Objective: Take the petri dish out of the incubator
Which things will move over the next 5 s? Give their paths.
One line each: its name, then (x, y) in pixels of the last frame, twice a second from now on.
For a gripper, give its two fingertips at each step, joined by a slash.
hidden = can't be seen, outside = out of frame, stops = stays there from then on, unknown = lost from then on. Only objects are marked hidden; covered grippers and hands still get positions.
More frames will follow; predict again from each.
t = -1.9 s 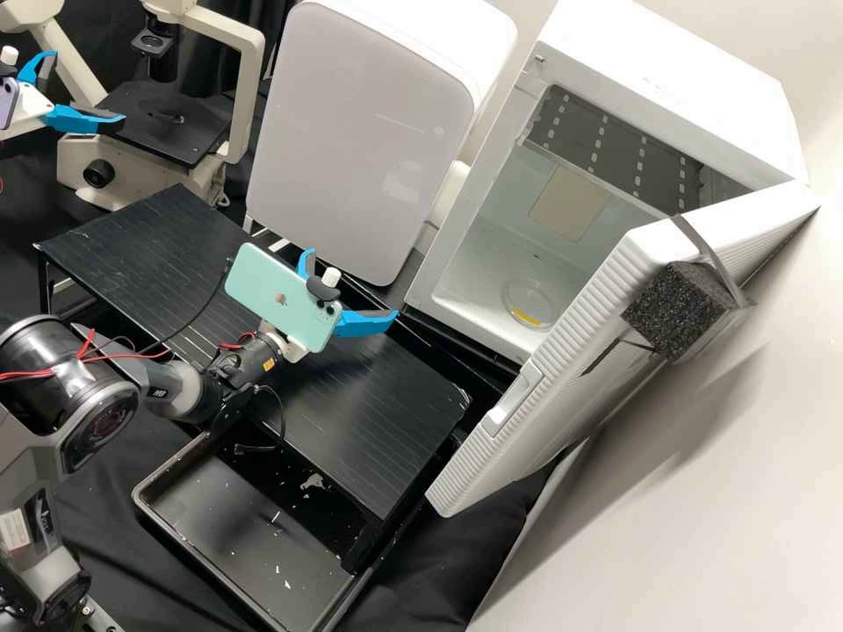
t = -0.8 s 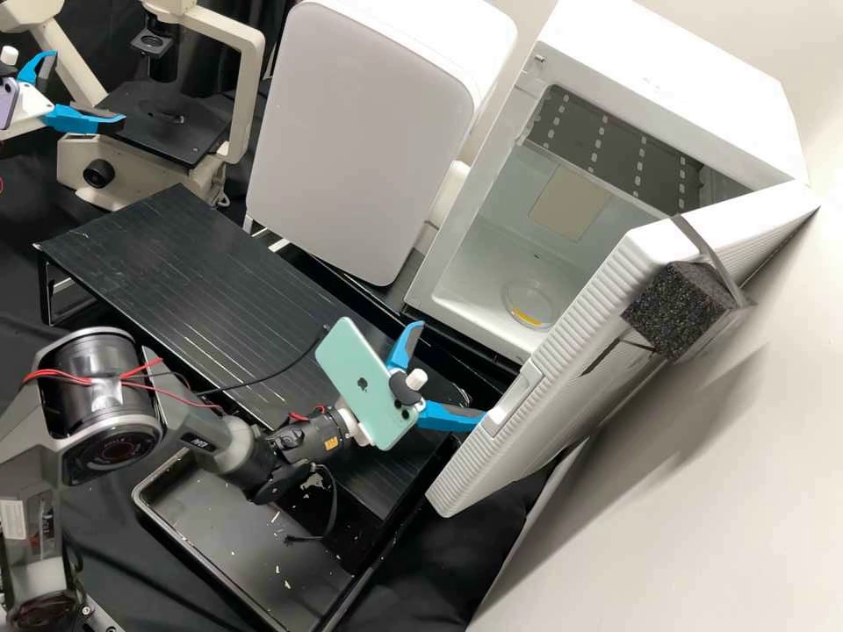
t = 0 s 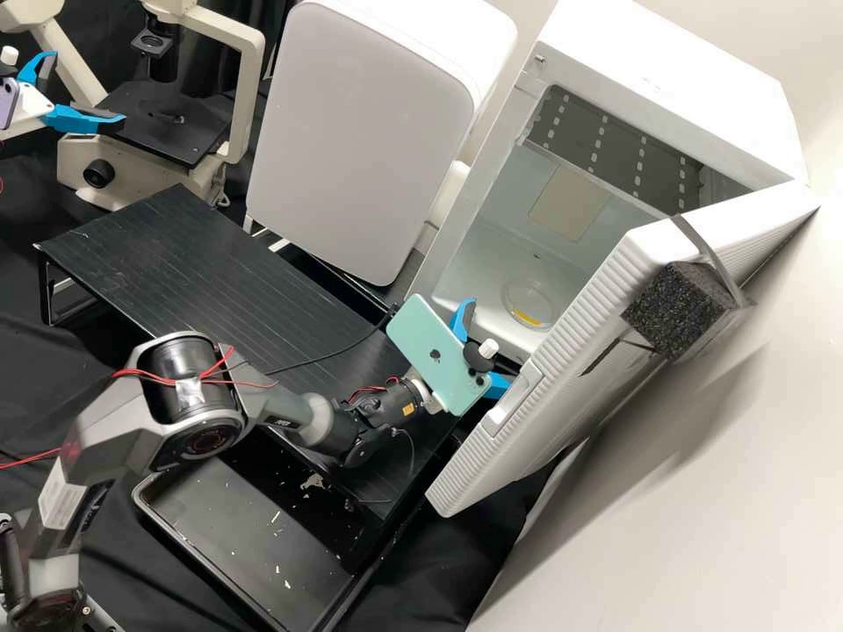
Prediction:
robot's right gripper: (538, 390)/(472, 305) (550, 385)/(484, 303) (553, 369)/(485, 291) (564, 362)/(493, 290) (570, 355)/(494, 289) (576, 352)/(499, 287) (578, 351)/(499, 290) (567, 337)/(516, 298) stops

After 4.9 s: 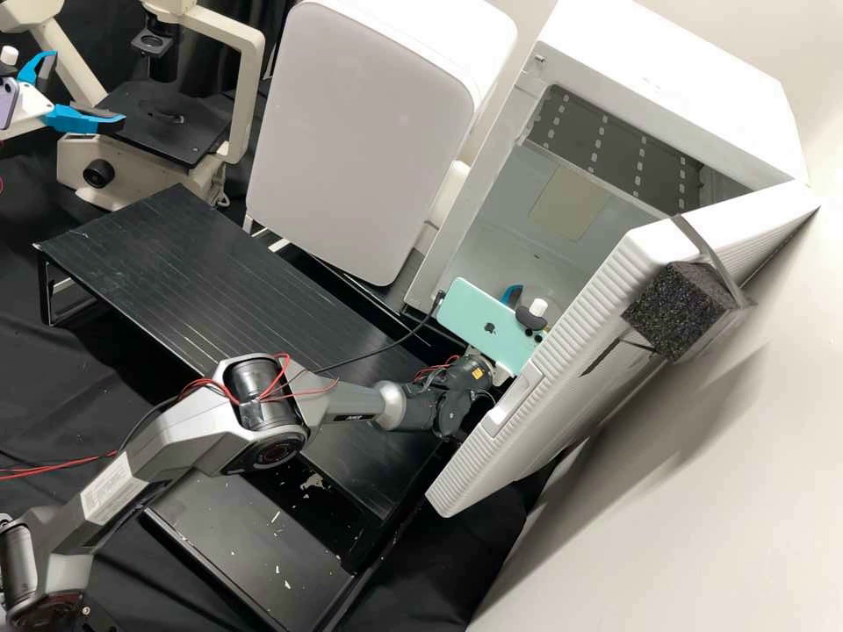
robot's right gripper: (569, 339)/(519, 300) (564, 339)/(514, 300) (546, 335)/(495, 296) (540, 334)/(488, 296) (553, 346)/(472, 285) (561, 341)/(478, 281) (585, 358)/(503, 294) (574, 344)/(523, 303) stops

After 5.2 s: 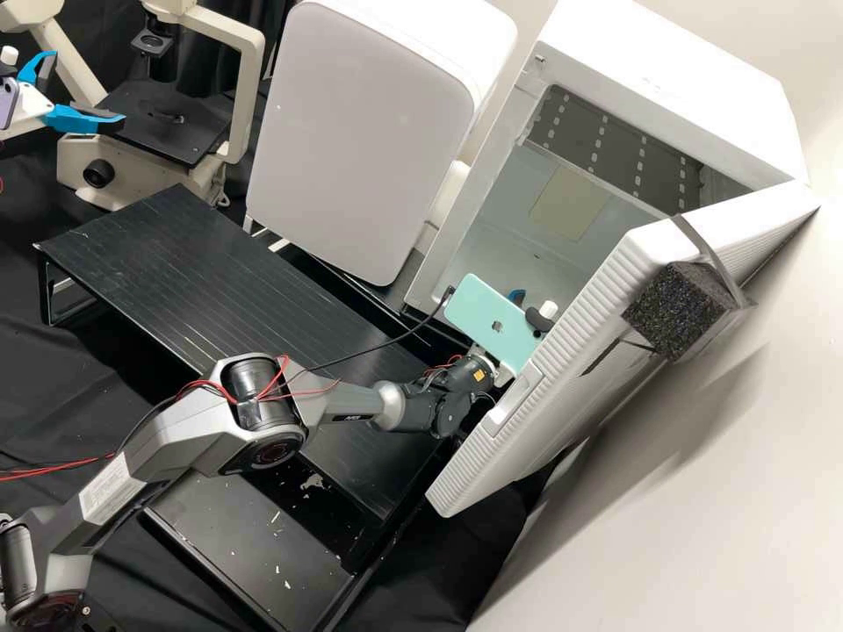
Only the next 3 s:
clear petri dish: (539, 315) (509, 305) (444, 288) (355, 287) (271, 298) (264, 306) (258, 313)
robot's right gripper: (576, 340)/(527, 298) (548, 335)/(498, 292) (487, 311)/(430, 268) (386, 302)/(321, 270) (311, 309)/(240, 285) (315, 331)/(203, 300) (315, 331)/(202, 302)

